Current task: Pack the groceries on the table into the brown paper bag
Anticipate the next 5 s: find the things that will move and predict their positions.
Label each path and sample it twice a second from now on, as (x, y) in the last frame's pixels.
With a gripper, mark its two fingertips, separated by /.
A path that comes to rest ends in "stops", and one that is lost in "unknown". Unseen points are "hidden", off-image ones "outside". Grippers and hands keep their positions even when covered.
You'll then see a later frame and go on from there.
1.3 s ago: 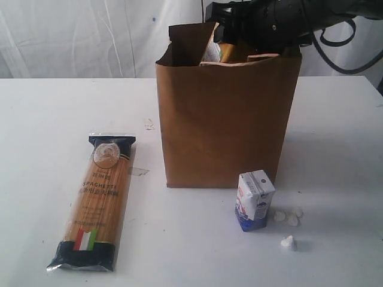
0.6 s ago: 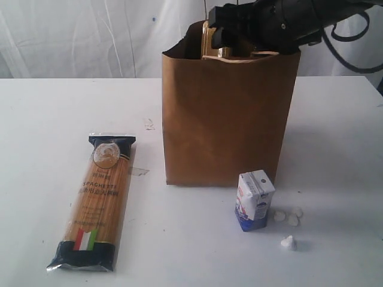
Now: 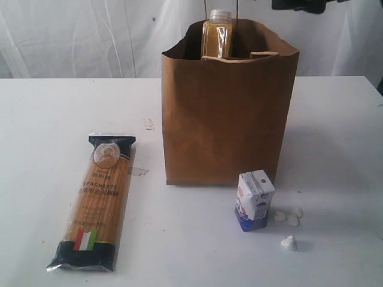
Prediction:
blue and white milk carton: (254, 200) (254, 200) (254, 200) (254, 200) (254, 200) (253, 201) (252, 201) (236, 196) (197, 115) (183, 49) (199, 38)
robot's right gripper: outside (268, 26)/(320, 23) outside (315, 168)/(322, 164) (243, 197)/(278, 181) (243, 203)/(277, 188) (241, 204)/(269, 194) (228, 186)/(256, 173) (190, 152)/(219, 138) outside outside

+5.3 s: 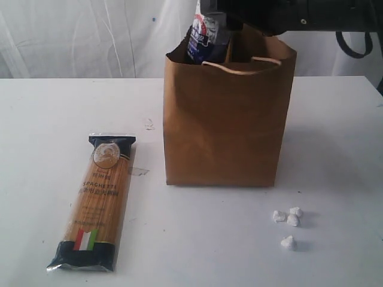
blue and white milk carton: (209, 31) (221, 32) (233, 33) (236, 48) (241, 61) (243, 67) stops
robot's right gripper: (203, 2)/(236, 3) outside (220, 1)/outside (216, 15)/(251, 4) (210, 24)/(248, 11) outside outside outside outside outside (352, 193)/(352, 193)

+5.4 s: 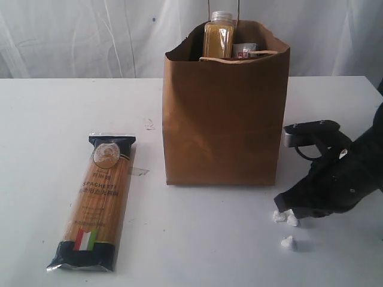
robot's right gripper: (296, 213)/(305, 211) (288, 204)/(302, 199) (290, 213)/(300, 210) (303, 205)/(312, 203) (320, 159)/(329, 158) outside (228, 26)/(241, 32) outside (374, 110)/(374, 110) (329, 182)/(329, 182) (293, 210)/(294, 210)

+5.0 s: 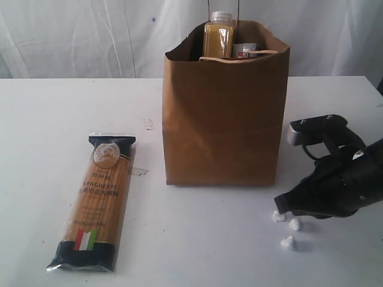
robot's right gripper: (293, 210)/(294, 210) (288, 226)/(302, 220) (286, 224)/(301, 218) (284, 221)/(292, 218) (266, 229)/(273, 229) (259, 112)/(266, 114) (274, 25)/(280, 29) (229, 6)/(234, 9) (237, 29)/(245, 31) (240, 36)/(249, 37) outside

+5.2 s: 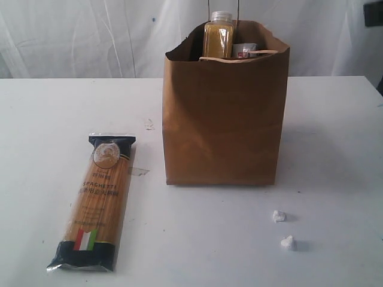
small white lump: (279, 216) (279, 216) (279, 216) (279, 216) hidden hidden hidden (281, 194) (310, 123) (346, 39) hidden
robot's right gripper: outside (360, 173)/(360, 173) (287, 208)/(287, 208) (268, 213)/(282, 203) (272, 225)/(287, 217) (270, 219)/(283, 213) (283, 216)/(288, 214) (281, 217)/(286, 215) (304, 165)/(308, 163) outside (203, 18)/(206, 19)

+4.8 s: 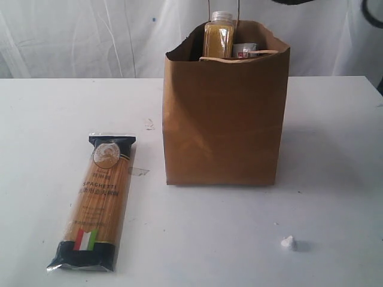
small white lump: (288, 242) (288, 242) (288, 242) (288, 242) (288, 242) (288, 242) hidden hidden (286, 239) (199, 280) (140, 220)
robot's right gripper: outside (202, 36)/(205, 36) (202, 43)/(209, 43) (295, 6)/outside outside (347, 202)/(361, 198) (288, 239)/(318, 227) (279, 246)/(306, 237) (288, 241)/(293, 239) outside/(209, 285) (168, 278)/(171, 275)

